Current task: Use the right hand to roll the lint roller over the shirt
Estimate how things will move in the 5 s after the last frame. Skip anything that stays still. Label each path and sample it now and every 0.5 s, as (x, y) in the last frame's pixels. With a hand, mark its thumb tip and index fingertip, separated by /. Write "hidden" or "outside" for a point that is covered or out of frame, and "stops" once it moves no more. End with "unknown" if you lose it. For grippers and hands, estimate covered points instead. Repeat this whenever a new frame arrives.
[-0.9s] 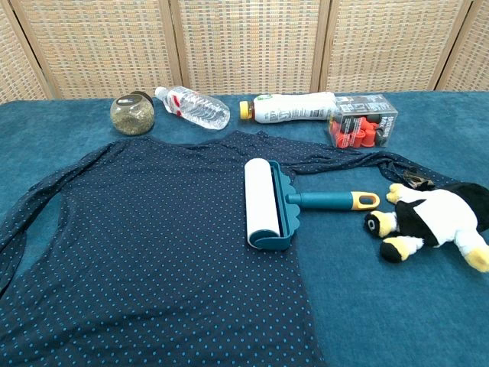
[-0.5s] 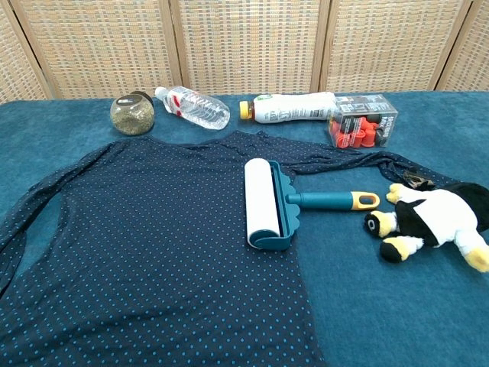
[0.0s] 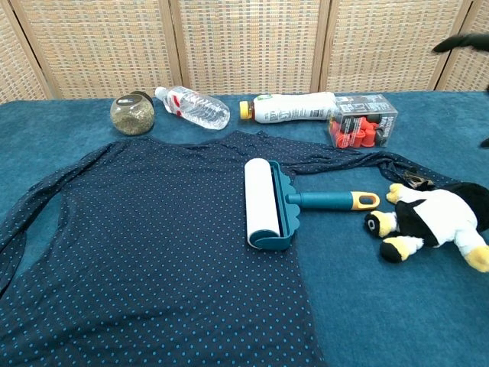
teal and white lint roller: (287, 203) (287, 203) (287, 203) (287, 203) (287, 203) (288, 203) (280, 186) (245, 175) (186, 214) (215, 208) (299, 167)
five-fingered robot hand: (481, 145)/(433, 50) (356, 183)/(323, 135) (326, 200)/(310, 172) (332, 209)/(310, 186) (321, 215)/(305, 191) (319, 211)/(305, 191) (311, 190)/(299, 172) (279, 172)/(265, 155) (217, 203)/(200, 187) (245, 192)/(229, 177) (325, 151)/(309, 138)

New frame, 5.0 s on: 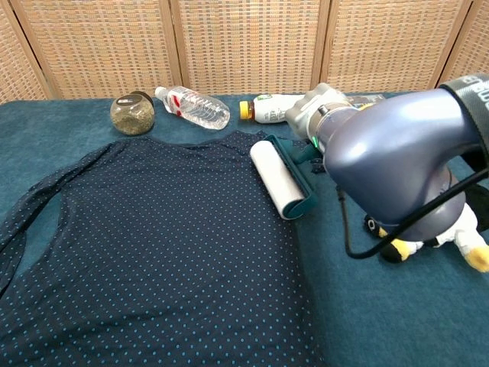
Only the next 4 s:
teal and white lint roller: (299, 167) (248, 187) (199, 211) (261, 186) (273, 182) (213, 209) (217, 208) (287, 184) (296, 187)
five-fingered robot hand: (325, 151)/(309, 138) (276, 176)/(260, 160) (230, 198)/(212, 181) (288, 172)/(270, 157) (300, 168)/(282, 154) (243, 197)/(225, 180) (248, 194)/(229, 179) (315, 168)/(297, 154) (348, 170)/(306, 116)

